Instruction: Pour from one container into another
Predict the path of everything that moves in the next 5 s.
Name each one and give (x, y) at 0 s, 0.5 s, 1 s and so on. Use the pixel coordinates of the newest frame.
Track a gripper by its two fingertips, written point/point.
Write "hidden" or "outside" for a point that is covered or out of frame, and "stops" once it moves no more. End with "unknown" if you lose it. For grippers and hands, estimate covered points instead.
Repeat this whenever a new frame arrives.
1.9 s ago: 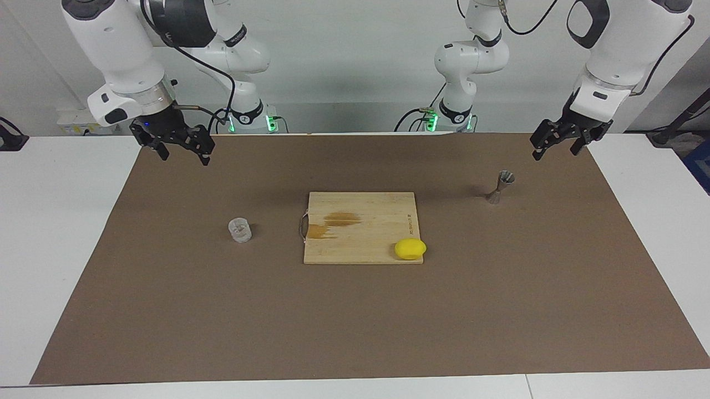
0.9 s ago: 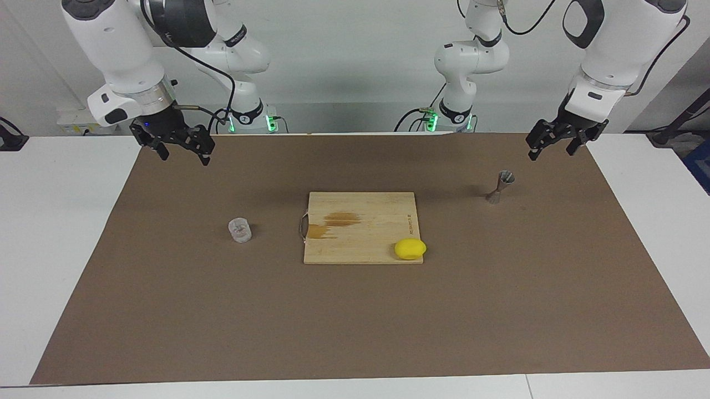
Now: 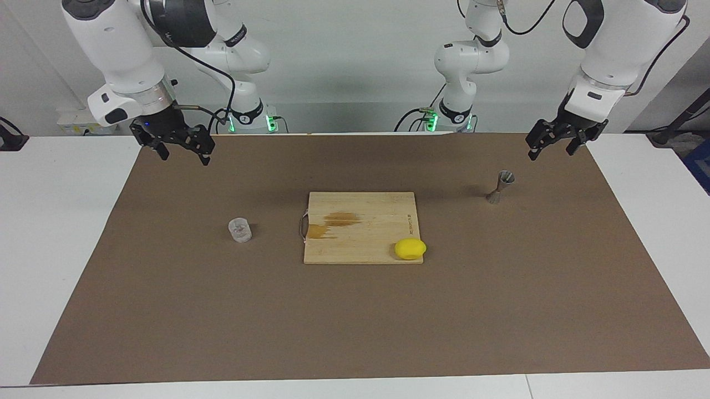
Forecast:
robot's left gripper: (534, 157)/(569, 152) (537, 156)/(571, 160) (552, 155)/(577, 174) (551, 155)/(568, 182) (531, 163)/(541, 191) (515, 164)/(524, 191) (509, 165)/(518, 190) (502, 164)/(510, 189) (498, 168)/(504, 186) stops

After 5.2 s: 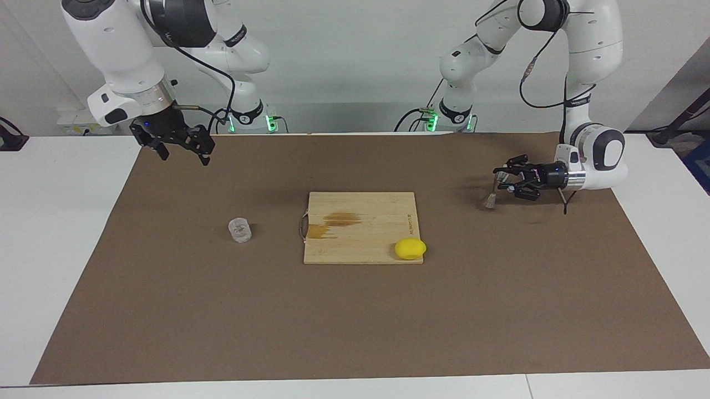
metal jigger: (496, 191) (445, 195) (409, 200) (378, 203) (362, 204) (345, 205) (338, 205) (341, 206) stops
robot's left gripper: (487, 174)/(491, 188) (445, 177)/(447, 193) (390, 184)/(392, 201) (334, 183)/(338, 200) (322, 186)/(327, 200) (324, 188)/(329, 201) (328, 189)/(333, 203) (333, 191)/(341, 209) (357, 195)/(370, 220) (376, 195)/(388, 220) (405, 191)/(414, 216)
robot's right gripper: (168, 157)/(206, 162) (168, 157)/(206, 162) (168, 157)/(206, 162) (168, 157)/(206, 162) (168, 157)/(206, 162) (168, 157)/(206, 162) (168, 157)/(206, 162) (168, 157)/(207, 161) (179, 165)/(208, 174) (205, 180)/(216, 200) (210, 212)/(209, 232)

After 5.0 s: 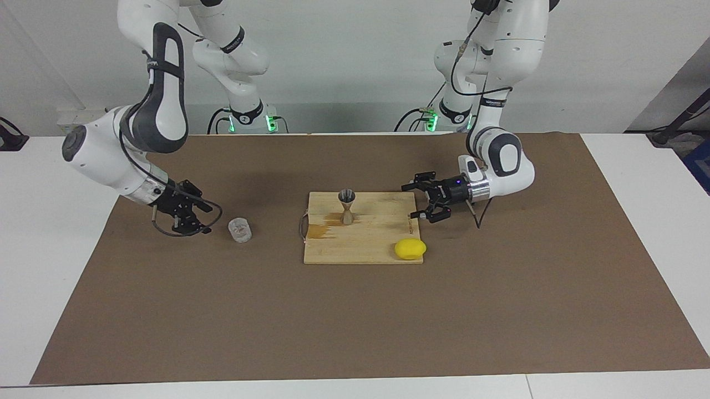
small clear glass: (240, 229) (240, 229) (240, 229) (240, 230) (240, 231) (245, 234) (270, 225) (304, 216) (323, 212) (329, 209) (325, 205)
robot's left gripper: (401, 191)/(410, 216) (450, 180)/(454, 206) (488, 172)/(491, 201) (504, 161)/(516, 194) (502, 152)/(528, 180) (508, 125)/(545, 140) (516, 122)/(555, 129) (530, 127)/(570, 132) (529, 125)/(567, 131) (563, 128)/(601, 129) (559, 129)/(596, 130)
robot's right gripper: (209, 211)/(209, 230) (221, 218)/(216, 244) (234, 220)/(230, 245) (239, 222)/(235, 246) (242, 225)/(239, 245) (246, 228)/(243, 243) (271, 219)/(270, 232) (306, 208)/(308, 222) (325, 205)/(327, 219) (328, 203)/(332, 216) (325, 196)/(331, 209)

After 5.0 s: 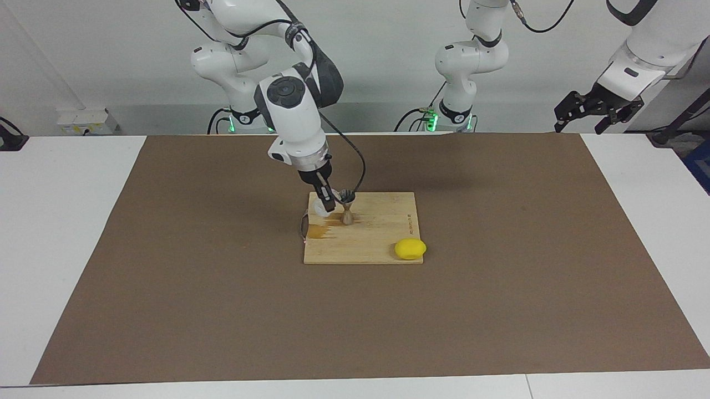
small clear glass: (325, 205) (328, 202) (329, 199) (329, 195) (331, 192) (332, 192) (334, 190) (334, 190) (335, 192) (334, 194) (333, 198)
robot's right gripper: (324, 197)/(330, 210) (328, 194)/(335, 206) (329, 191)/(338, 202) (326, 190)/(336, 200) (329, 188)/(340, 197) (329, 189)/(340, 199) (330, 188)/(341, 197) (329, 189)/(341, 198) (334, 187)/(343, 197) (331, 189)/(339, 199) (333, 191)/(339, 202)

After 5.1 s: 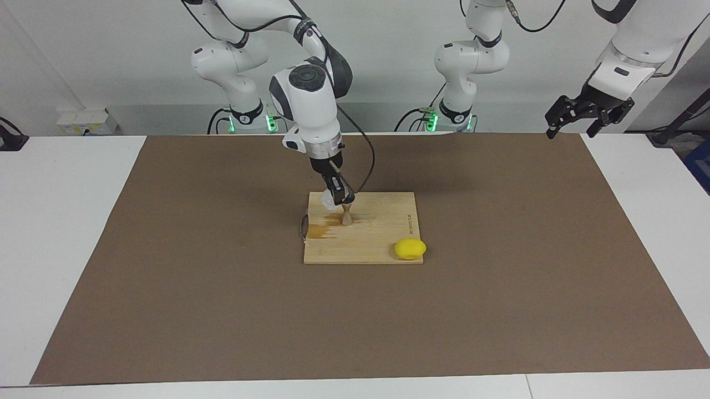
small clear glass: (333, 198) (333, 201) (334, 200) (326, 202) (301, 212) (272, 222) (247, 225) (238, 226) stops
robot's right gripper: (332, 191)/(338, 203) (332, 193)/(336, 206) (334, 192)/(338, 205) (331, 194)/(334, 208) (299, 207)/(299, 222) (264, 217)/(263, 232) (247, 219)/(246, 233) (240, 220)/(239, 234) (223, 212)/(221, 237) (204, 202)/(214, 221) (214, 196)/(242, 205)

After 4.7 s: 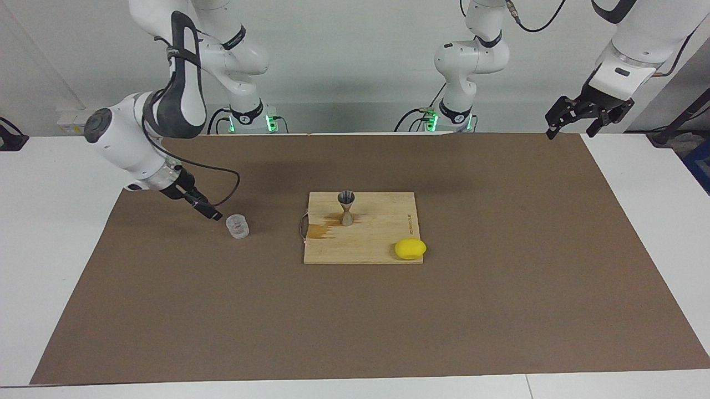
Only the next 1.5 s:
robot's right gripper: (207, 201)/(226, 215) (208, 187)/(239, 195) (180, 168)/(217, 175) (177, 159)/(215, 164)

